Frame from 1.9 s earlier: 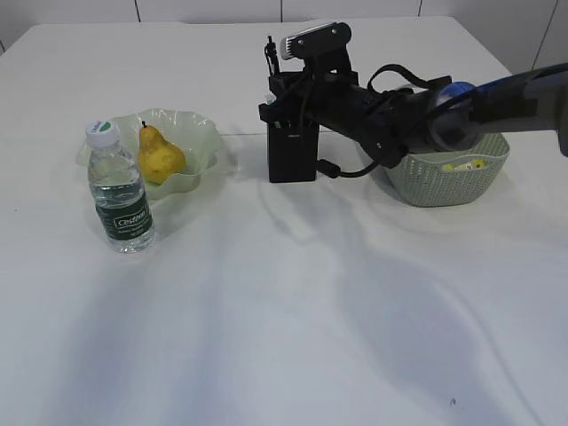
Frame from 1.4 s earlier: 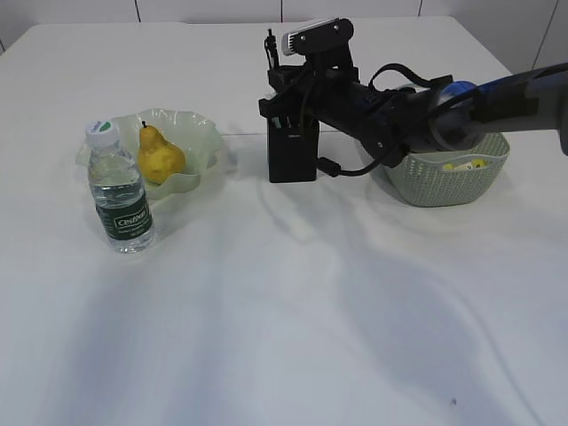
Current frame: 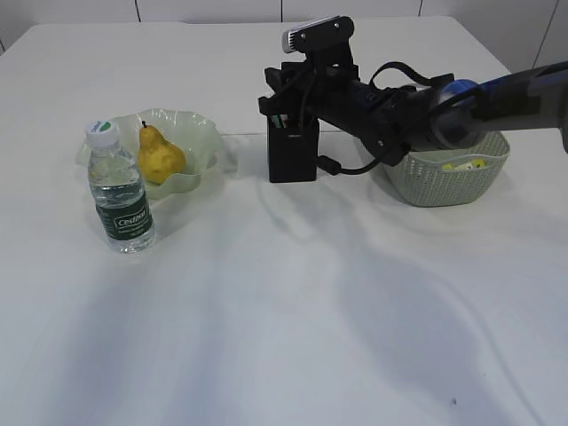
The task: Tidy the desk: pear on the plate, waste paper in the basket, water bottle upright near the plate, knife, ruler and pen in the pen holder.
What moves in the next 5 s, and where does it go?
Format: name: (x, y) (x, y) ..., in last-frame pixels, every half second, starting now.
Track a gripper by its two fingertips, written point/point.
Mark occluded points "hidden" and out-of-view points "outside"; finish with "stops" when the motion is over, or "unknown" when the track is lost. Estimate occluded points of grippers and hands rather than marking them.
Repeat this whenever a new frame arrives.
robot's right gripper: (275, 75)/(289, 69) (279, 19)/(295, 14) outside outside outside outside outside outside stops

